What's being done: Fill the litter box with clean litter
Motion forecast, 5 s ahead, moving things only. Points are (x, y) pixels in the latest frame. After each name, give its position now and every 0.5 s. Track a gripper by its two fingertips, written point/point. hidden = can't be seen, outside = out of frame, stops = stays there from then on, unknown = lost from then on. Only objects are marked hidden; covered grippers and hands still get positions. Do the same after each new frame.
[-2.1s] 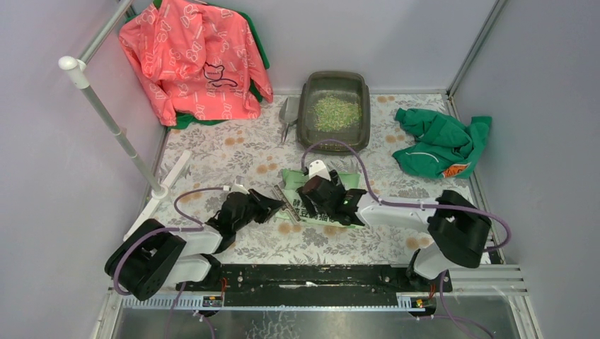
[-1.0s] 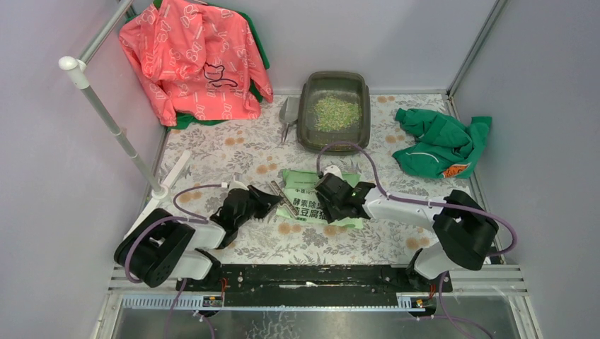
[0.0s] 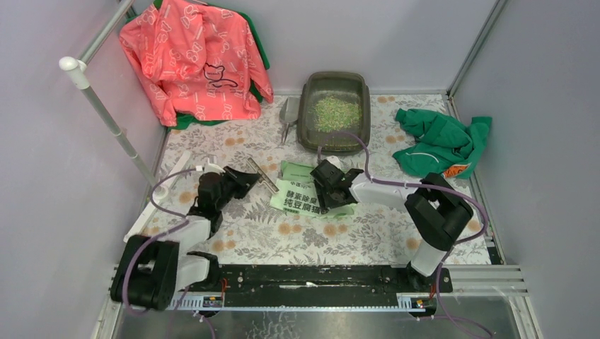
green litter bag: (314, 189) (297, 178) (297, 178) (297, 178) (297, 178) (297, 178) (297, 178) (297, 176) stops
long bag sealing clip: (262, 174) (257, 190) (262, 198) (264, 198) (260, 196) (259, 196) (262, 191) (265, 188) (270, 186) (275, 184) (278, 182)
robot's left gripper: (260, 175)/(260, 175) (253, 191)/(254, 191) (259, 198)/(259, 197) (258, 196)/(259, 195) (254, 190)/(254, 189) (256, 197)/(256, 196) (256, 191)/(256, 190) (259, 187)/(259, 187) (263, 189)/(263, 189) (270, 187)/(270, 186) (275, 184)/(275, 183)
robot's right gripper: (324, 206)/(339, 202) (303, 195)/(317, 194) (297, 197)/(312, 195) (298, 196)/(312, 195) (298, 196)/(311, 195) (297, 196)/(310, 195) stops

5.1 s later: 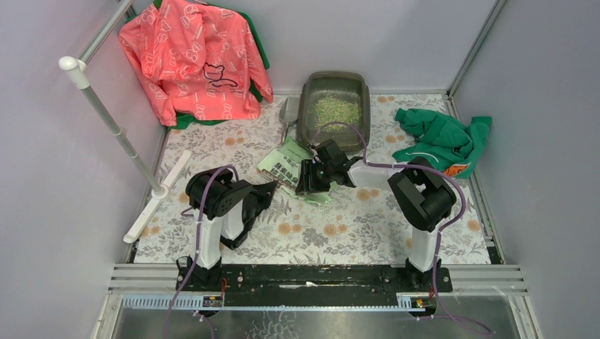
green litter bag: (300, 172) (306, 172) (307, 172) (309, 173) (311, 173) (316, 169) (318, 168) (320, 168) (321, 178) (328, 166) (360, 132)
long bag sealing clip: (278, 182) (285, 179) (289, 178) (289, 180) (293, 183) (295, 183) (295, 183) (297, 182) hidden hidden hidden
robot's left gripper: (276, 183)/(276, 183) (283, 180)/(283, 180) (285, 180)/(285, 180) (290, 186)/(294, 180) (291, 186)/(298, 176) (292, 187)/(300, 176) (295, 187)/(303, 175) (295, 186)/(301, 173) (266, 173)/(277, 162) (244, 179)/(260, 168) (241, 182)/(259, 171)
robot's right gripper: (296, 192)/(307, 192) (297, 191)/(308, 191) (298, 191)/(309, 191) (301, 195)/(315, 194) (306, 202)/(323, 193) (310, 208)/(327, 197) (312, 206)/(327, 195) (321, 196)/(321, 196) (328, 192)/(328, 192) (328, 168)/(328, 168) (370, 106)/(370, 106)

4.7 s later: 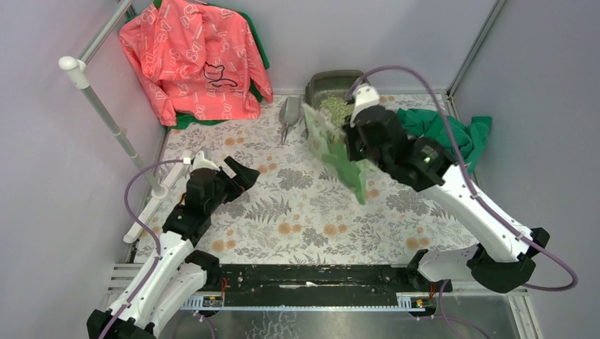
green litter bag: (336, 151) (381, 115) (394, 100) (394, 141) (404, 140) stops
robot's left gripper: (241, 184)/(259, 172) (241, 181)/(260, 169) (242, 174)/(260, 163) (242, 176)/(260, 165) (234, 175)/(252, 163) (234, 188)/(251, 177) (240, 180)/(258, 170) (216, 170)/(234, 158) (209, 163)/(230, 157) (202, 166)/(224, 159) (205, 168)/(227, 163)
robot's right gripper: (345, 140)/(345, 140) (387, 96)/(387, 96) (398, 76)/(398, 76) (401, 133)/(401, 133) (404, 128)/(430, 138) (383, 155)/(407, 162) (354, 167)/(376, 169) (405, 155)/(429, 165) (412, 170)/(435, 181) (403, 172)/(427, 179) (398, 165)/(422, 171)

